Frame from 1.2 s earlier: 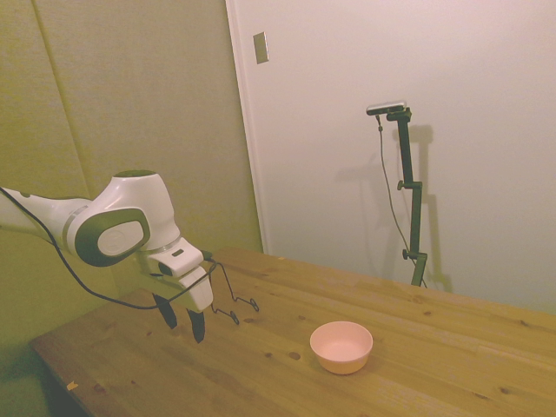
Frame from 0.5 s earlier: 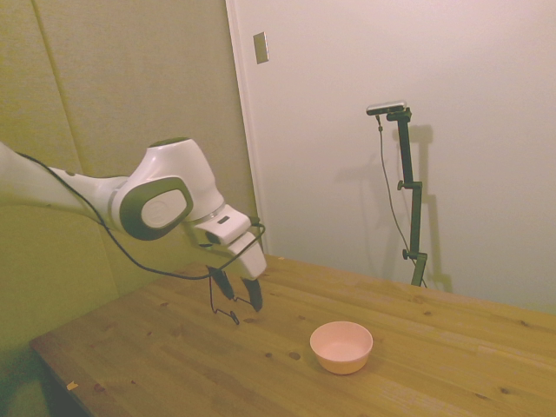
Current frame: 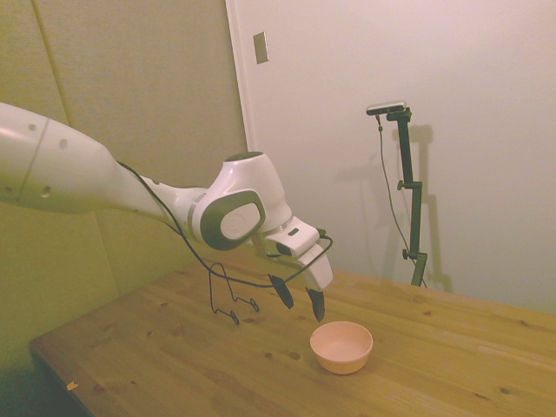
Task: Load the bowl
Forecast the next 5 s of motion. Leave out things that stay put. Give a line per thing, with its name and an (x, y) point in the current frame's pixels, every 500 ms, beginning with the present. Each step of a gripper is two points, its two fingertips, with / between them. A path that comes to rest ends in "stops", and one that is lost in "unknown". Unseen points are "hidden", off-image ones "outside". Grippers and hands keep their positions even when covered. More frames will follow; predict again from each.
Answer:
pink bowl: (341, 347) (341, 347) (341, 347) (337, 347) (327, 341) (300, 315) (248, 271) (234, 269) (226, 270) (228, 277) (229, 284)
gripper: (317, 313)/(290, 302) (332, 338)/(306, 325) (329, 345)/(304, 331) (322, 343)/(307, 335) (315, 335)/(312, 333) (289, 305)/(289, 305) (234, 259)/(234, 259) (213, 249)/(213, 249) (214, 254)/(214, 254) (214, 261)/(214, 261) (217, 265)/(217, 265)

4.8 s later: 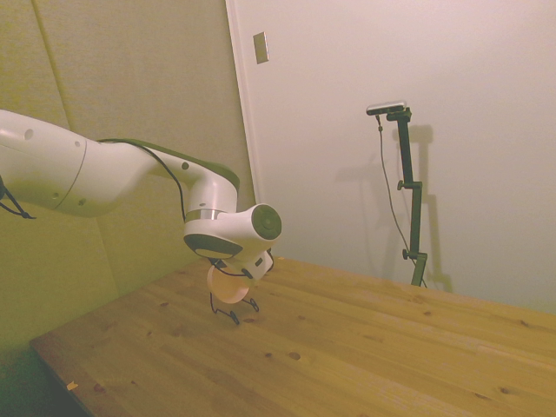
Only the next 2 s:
gripper: (216, 263)/(216, 263) (218, 268)/(218, 268) (218, 271)/(218, 271) (222, 267)/(216, 260) (219, 274)/(200, 255)

